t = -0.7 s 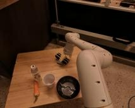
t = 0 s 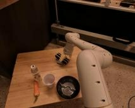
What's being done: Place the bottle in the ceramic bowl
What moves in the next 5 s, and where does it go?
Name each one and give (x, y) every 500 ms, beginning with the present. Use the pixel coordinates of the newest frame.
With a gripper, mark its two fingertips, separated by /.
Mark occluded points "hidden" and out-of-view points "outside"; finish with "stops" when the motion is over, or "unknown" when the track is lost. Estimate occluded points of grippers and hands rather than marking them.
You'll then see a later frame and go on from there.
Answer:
robot's right gripper: (60, 61)/(68, 57) (60, 61)/(68, 57) (60, 61)/(68, 57) (60, 61)/(68, 57) (60, 61)/(68, 56) (59, 57)/(68, 51) (50, 57)/(58, 47) (37, 65)/(43, 51) (27, 72)/(30, 58) (28, 74)/(30, 60) (30, 71)/(31, 64)

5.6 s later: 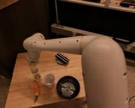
clear plastic bottle: (36, 74) (41, 61) (51, 50) (71, 52) (78, 62) (74, 71) (70, 78) (69, 79) (69, 80) (69, 82) (69, 84)
robot's right gripper: (31, 68)/(31, 67) (33, 61)/(33, 60) (44, 49)/(44, 48) (66, 46)/(67, 45) (75, 50)/(75, 49) (72, 60)/(72, 60) (68, 70)/(68, 69) (67, 67)/(67, 66) (66, 69)/(66, 68) (67, 74)/(67, 71) (67, 80)/(68, 68)

